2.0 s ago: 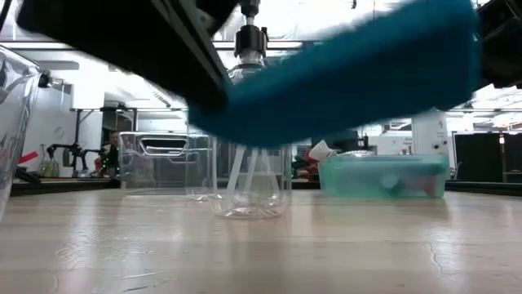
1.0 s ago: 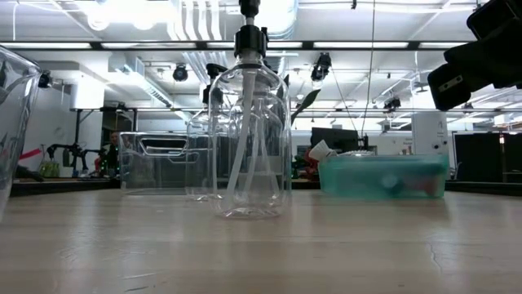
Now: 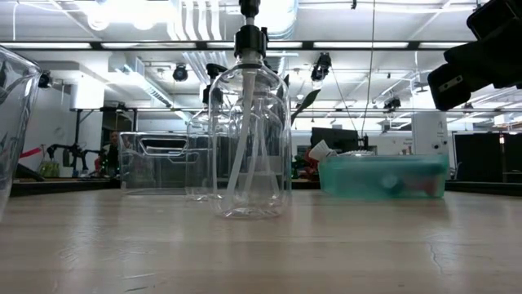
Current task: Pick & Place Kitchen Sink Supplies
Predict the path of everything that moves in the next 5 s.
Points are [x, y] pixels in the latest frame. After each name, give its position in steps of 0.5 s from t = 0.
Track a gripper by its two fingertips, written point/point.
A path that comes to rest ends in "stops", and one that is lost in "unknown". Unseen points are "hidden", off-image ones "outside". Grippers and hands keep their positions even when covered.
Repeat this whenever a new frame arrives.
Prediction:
clear pump bottle: [212, 142] [212, 142] [212, 142] [212, 142] [212, 142] [212, 142] [212, 142] [213, 142] [213, 141] [209, 136] [192, 101]
robot's left gripper: outside outside [149, 29]/[154, 25] [183, 50]/[191, 48] [180, 65]/[186, 58] [191, 84]/[196, 75] [197, 93]/[203, 84] [211, 104]/[217, 96] [221, 103]/[227, 96] [221, 93]/[225, 88] [201, 62]/[203, 55]

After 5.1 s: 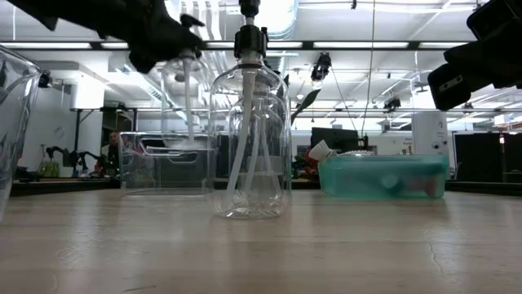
clear pump bottle: [188, 92] [188, 57] [188, 137] [184, 164] stops
clear pump bottle: [260, 140] [260, 140] [260, 140] [260, 140] [260, 140] [260, 140] [260, 140] [260, 140] [260, 140] [260, 140] [249, 124]
robot's left gripper: [197, 52]/[199, 43] [191, 22]/[194, 14] [191, 49]/[193, 47] [195, 52]/[195, 52] [198, 59]/[199, 59] [216, 61]/[219, 46] [237, 52]/[232, 38] [258, 68]/[254, 59] [263, 77]/[258, 67] [266, 82]/[263, 75] [265, 76]/[263, 71]

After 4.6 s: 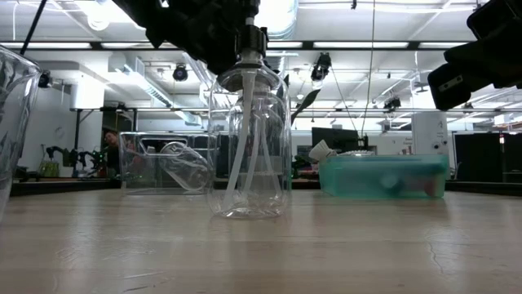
clear pump bottle: [260, 140] [246, 120] [232, 99] [207, 85] [183, 90] [166, 112] [158, 131] [153, 143] [149, 153] stops
robot's left gripper: [266, 80]/[263, 75] [264, 73]/[262, 68] [244, 46]/[241, 40] [207, 27]/[205, 22] [188, 32]/[188, 29] [176, 59]/[177, 57] [164, 85]/[166, 84] [151, 101]/[156, 100] [149, 105]/[156, 103] [151, 90]/[163, 85] [184, 28]/[181, 7]

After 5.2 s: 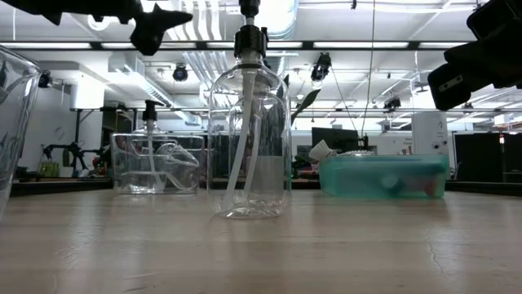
clear pump bottle: [250, 124] [250, 124] [250, 124] [250, 124] [249, 123] [246, 120] [222, 92] [197, 64] [175, 68] [159, 92] [155, 116]
robot's left gripper: [187, 16]/outside outside [229, 17]/outside [246, 42]/[237, 13] [256, 27]/outside [255, 15]/[254, 8] [255, 7]/[255, 5] outside [176, 13]/[177, 12] [163, 42]/[164, 42] [157, 74]/[158, 74]

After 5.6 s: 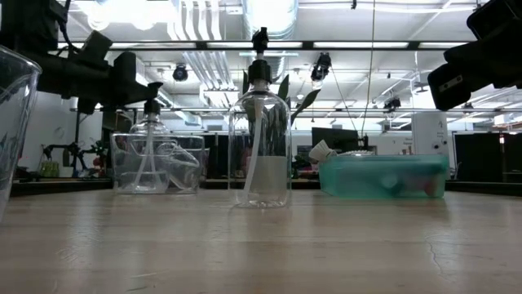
clear pump bottle: [259, 133] [259, 133] [259, 133] [259, 133] [259, 133] [259, 133] [259, 133] [259, 129] [257, 111] [245, 115] [218, 154]
robot's left gripper: [152, 93]/[154, 92] [150, 99]/[157, 95] [150, 98]/[159, 90] [144, 85]/[152, 77] [177, 32]/[176, 14] [231, 43]/[234, 27] [247, 62]/[254, 47] [259, 67]/[265, 53] [261, 52]/[261, 51] [239, 19]/[239, 19] [204, 14]/[204, 14]

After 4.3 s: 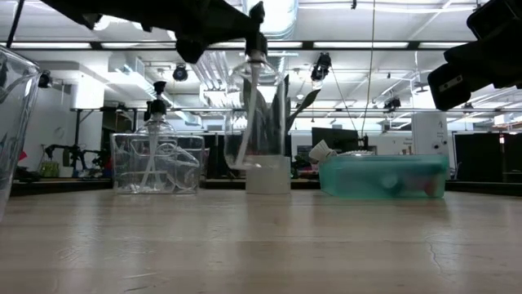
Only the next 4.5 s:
clear pump bottle: [255, 100] [229, 139] [223, 145] [240, 171] [236, 172] [232, 173] [229, 174] [218, 173] [206, 173] [203, 167]
robot's left gripper: [254, 30]/[254, 29] [211, 9]/[211, 9] [216, 23]/[216, 23] [250, 67]/[253, 57] [283, 113]/[289, 108] [284, 148]/[291, 150] [282, 166]/[289, 172] [277, 174]/[283, 182] [266, 186]/[269, 190] [269, 186]/[271, 187]

